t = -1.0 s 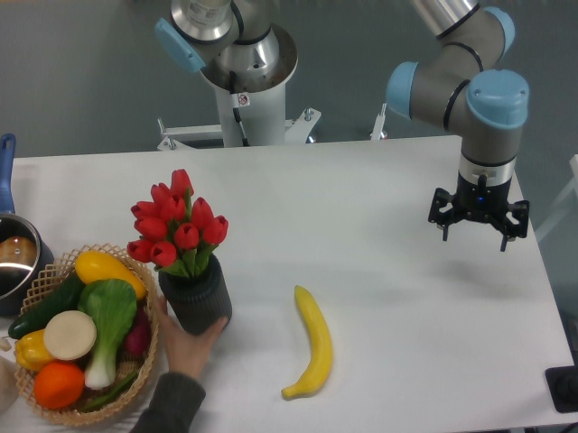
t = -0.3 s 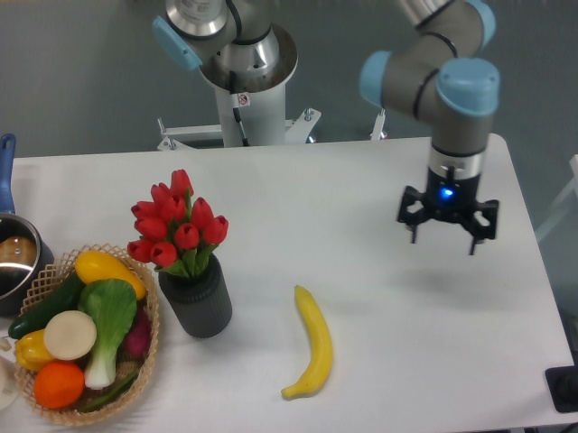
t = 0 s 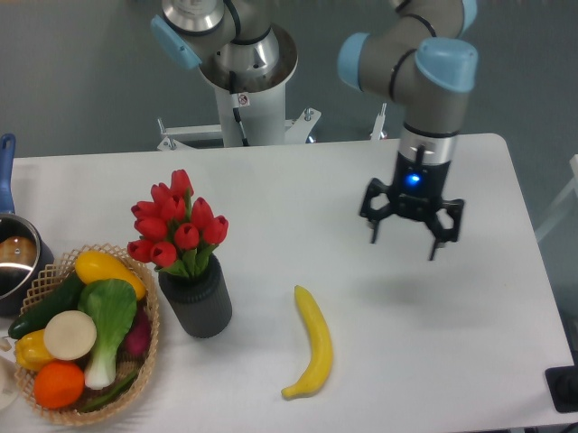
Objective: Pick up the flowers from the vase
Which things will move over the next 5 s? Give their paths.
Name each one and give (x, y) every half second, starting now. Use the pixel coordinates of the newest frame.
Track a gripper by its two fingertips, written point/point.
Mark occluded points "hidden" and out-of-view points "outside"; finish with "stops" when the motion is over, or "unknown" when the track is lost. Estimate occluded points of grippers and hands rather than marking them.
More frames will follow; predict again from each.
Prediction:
red tulip bouquet: (179, 229) (179, 229) (179, 229) (179, 230) (175, 233) (168, 240) (171, 240) (182, 228) (215, 191) (309, 188) (402, 217)
dark ribbed cylindrical vase: (195, 295) (195, 295) (195, 295) (195, 295) (195, 295) (191, 290) (187, 285) stops
gripper: (431, 253)/(377, 238) (333, 266)/(288, 238) (272, 256)/(235, 221) (222, 257)/(192, 218) (196, 271)/(169, 228) (171, 257)/(171, 257) (177, 251)/(177, 251) (183, 236)/(183, 236) (204, 206)/(204, 206) (301, 201)/(301, 201) (408, 243)/(402, 241)

